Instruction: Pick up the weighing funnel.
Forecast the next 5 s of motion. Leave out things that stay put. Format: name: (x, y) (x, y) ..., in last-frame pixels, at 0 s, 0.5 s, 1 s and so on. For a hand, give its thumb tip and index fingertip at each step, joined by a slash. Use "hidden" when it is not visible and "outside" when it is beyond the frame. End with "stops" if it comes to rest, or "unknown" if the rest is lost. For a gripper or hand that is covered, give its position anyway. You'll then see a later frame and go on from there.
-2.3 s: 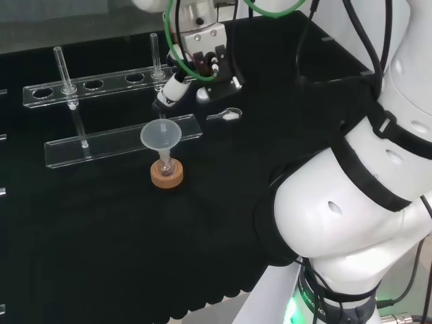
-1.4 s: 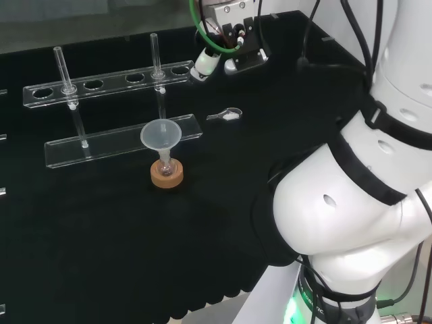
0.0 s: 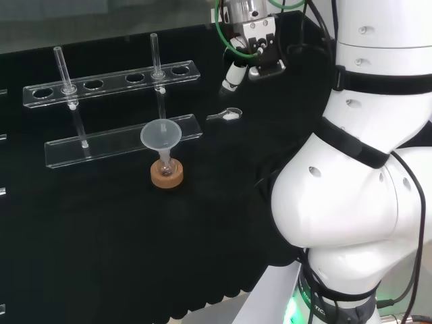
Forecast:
five-fingered robot hand: (223, 93)/(227, 63) (227, 107)/(230, 80) (230, 116)/(231, 92) (230, 120)/(232, 97) stops

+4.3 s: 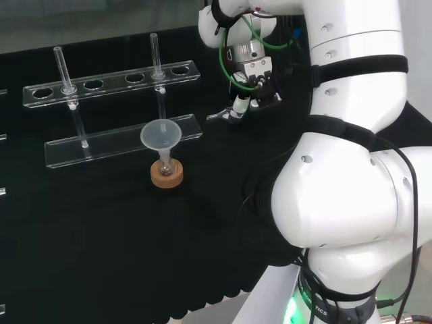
glass weighing funnel with white powder: (226, 114) (224, 113) (222, 112) (222, 110) (223, 109) (223, 109) (222, 109) (221, 109) (221, 109) (221, 108) (220, 105)
five-fingered robot hand: (233, 121)/(234, 101) (232, 120)/(233, 100) (231, 120)/(232, 99) (232, 120)/(232, 99) (233, 120)/(233, 100) (233, 119)/(233, 100) (229, 117)/(230, 100) (225, 115)/(227, 99) (225, 116)/(227, 101) (224, 116)/(227, 101) (222, 113)/(226, 99)

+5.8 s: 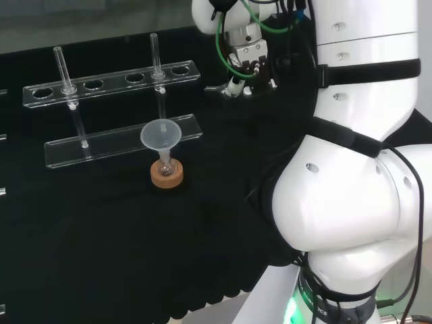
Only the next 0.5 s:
glass weighing funnel with white powder: (224, 89) (231, 82)
five-fingered robot hand: (227, 98)/(231, 83) (234, 92)/(238, 76)

